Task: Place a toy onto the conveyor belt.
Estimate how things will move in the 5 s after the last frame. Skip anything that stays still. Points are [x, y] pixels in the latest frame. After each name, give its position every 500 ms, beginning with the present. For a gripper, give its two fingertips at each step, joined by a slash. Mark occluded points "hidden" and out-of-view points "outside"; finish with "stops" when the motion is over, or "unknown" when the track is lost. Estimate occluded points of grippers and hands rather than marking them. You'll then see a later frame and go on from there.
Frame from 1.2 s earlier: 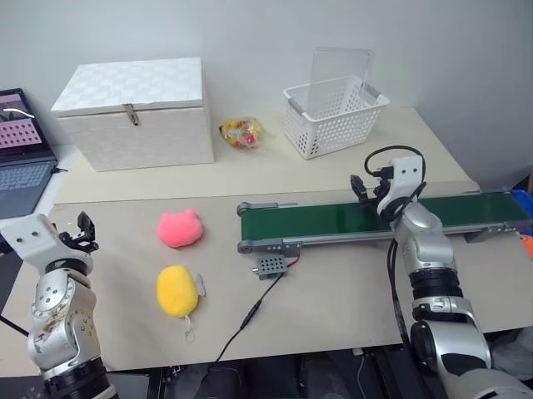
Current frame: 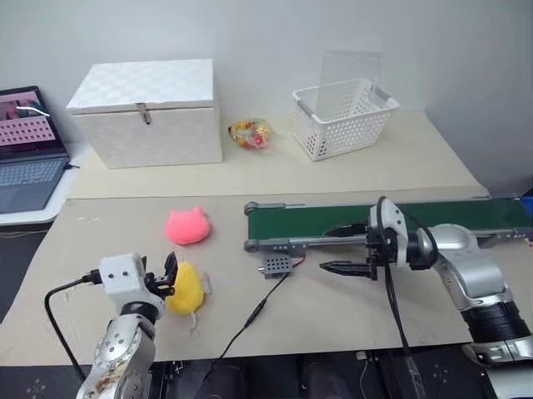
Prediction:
yellow plush toy: [183, 288] [183, 288] [182, 289] [183, 289] [188, 289] [196, 290] [207, 282] [220, 244] [235, 214] [253, 219] [273, 216]
left gripper: [145, 256]/[173, 252] [162, 266]/[190, 262] [166, 272]/[197, 267] [166, 281]/[196, 274] [171, 292]/[198, 281] [185, 296]/[204, 285] [204, 286]/[213, 281] [218, 241]/[221, 244] [233, 206]/[230, 216] [248, 212]/[243, 224] [244, 201]/[239, 221]
right gripper: [319, 265]/[324, 233] [322, 262]/[326, 230] [322, 261]/[328, 229] [322, 260]/[328, 229] [322, 258]/[329, 228] [321, 257]/[329, 227] [321, 256]/[328, 226] [317, 257]/[325, 228] [314, 257]/[323, 228] [312, 255]/[322, 227] [311, 254]/[320, 226]

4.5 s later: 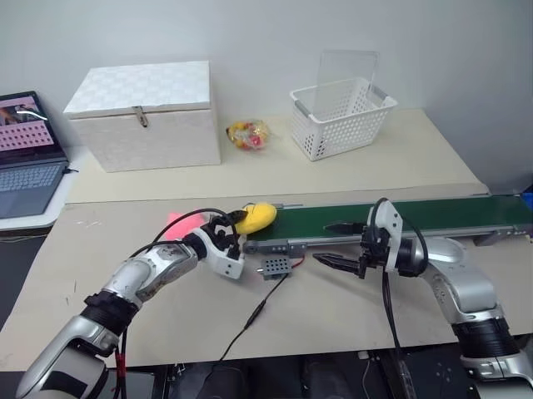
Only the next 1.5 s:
yellow plush toy: [253, 219] [273, 216] [297, 214] [339, 210]
left gripper: [248, 212]/[243, 224] [244, 201]/[239, 221] [237, 195]/[235, 220] [217, 204]/[234, 233]

